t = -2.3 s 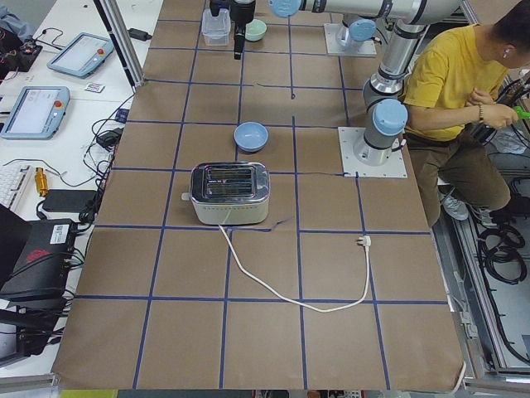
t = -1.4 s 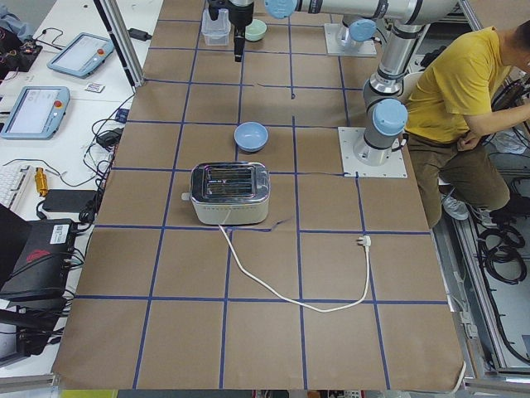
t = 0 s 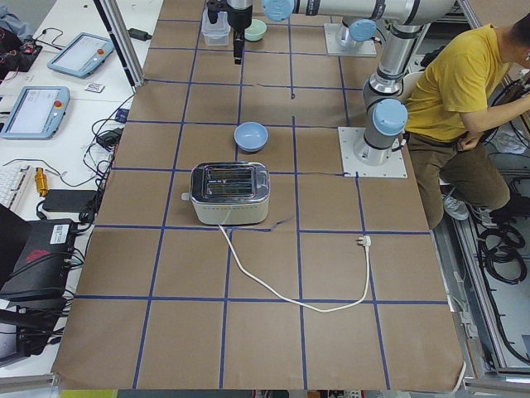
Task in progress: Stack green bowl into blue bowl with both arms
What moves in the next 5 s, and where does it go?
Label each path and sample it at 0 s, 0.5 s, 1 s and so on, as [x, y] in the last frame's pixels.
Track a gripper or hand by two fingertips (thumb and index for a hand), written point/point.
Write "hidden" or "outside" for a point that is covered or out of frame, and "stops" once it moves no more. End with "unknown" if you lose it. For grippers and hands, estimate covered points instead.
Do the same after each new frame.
blue bowl: [251, 137] [251, 137] [251, 137] [251, 137] [249, 127] [246, 114] [243, 101] [239, 90] [234, 79] stops
green-handled reacher tool: hidden hidden [502, 101] [502, 77] [504, 55] [506, 37] [508, 18] [512, 21] [516, 25] [521, 35] [525, 50]
right gripper: [238, 65]/[238, 59] [243, 93]/[243, 86] [248, 122]/[248, 113] [252, 143]/[251, 135] [250, 138]/[249, 131] [246, 127]/[245, 121] [242, 116]/[242, 112] [239, 103]/[239, 99] [236, 90]/[236, 87] [235, 86]/[235, 82] [234, 88]/[234, 83]
left gripper: outside outside outside outside outside outside [264, 7]/[263, 2] [260, 15]/[258, 10] [255, 24]/[254, 18] [252, 27]/[252, 22] [252, 27]/[252, 22]
hand on the left: outside outside [460, 133]/[470, 148] [479, 116]/[491, 125] [489, 88]/[501, 91] [496, 58]/[507, 58] [502, 28]/[513, 25] [504, 38]/[515, 36] [506, 51]/[517, 50] [513, 53]/[522, 55] [524, 49]/[528, 55]
hand on the right: [465, 138]/[458, 148] [469, 138]/[460, 150] [472, 138]/[463, 153] [487, 125]/[477, 140] [491, 131]/[488, 143] [492, 142]/[496, 151] [493, 153]/[505, 159] stops

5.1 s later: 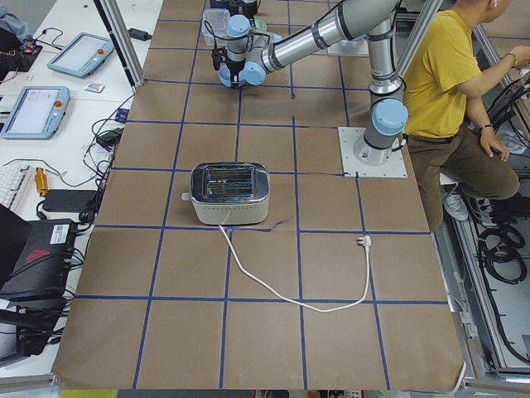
green bowl: [253, 30] [247, 29] [241, 28] [236, 38] [232, 54] [232, 64] [232, 70] stops
green-handled reacher tool: [526, 51] [527, 52] [527, 53] [522, 67] [514, 86] [498, 132] [477, 190] [462, 226] [459, 221] stops
right gripper: [234, 88]/[234, 83] [234, 79]/[234, 74] [234, 71]/[234, 64] [235, 68]/[235, 61] [238, 67]/[238, 61] [239, 68]/[239, 62] [240, 70]/[240, 63] [241, 70]/[241, 63] [240, 68]/[240, 62] stops
left gripper: [252, 27]/[252, 22] [245, 25]/[245, 21] [239, 24]/[239, 20] [234, 34]/[234, 31] [231, 49]/[231, 46] [229, 56]/[229, 52] [229, 58]/[228, 53] [229, 60]/[228, 54] outside outside outside
hand on the left: [525, 48]/[528, 55] [525, 51]/[528, 57] [525, 55]/[528, 59] [510, 75]/[517, 81] [489, 104]/[500, 112] [474, 125]/[482, 137] [461, 142]/[466, 158] [455, 151]/[455, 168] [460, 145]/[458, 159] [464, 139]/[460, 153] [464, 137]/[460, 156]
hand on the right: [490, 155]/[504, 160] [490, 155]/[504, 161] [490, 156]/[503, 161] [487, 156]/[498, 162] [483, 156]/[492, 163] [473, 161]/[480, 170] [460, 168]/[464, 181] [452, 171]/[454, 186] [452, 167]/[455, 180] [451, 164]/[455, 176] [450, 164]/[453, 176]

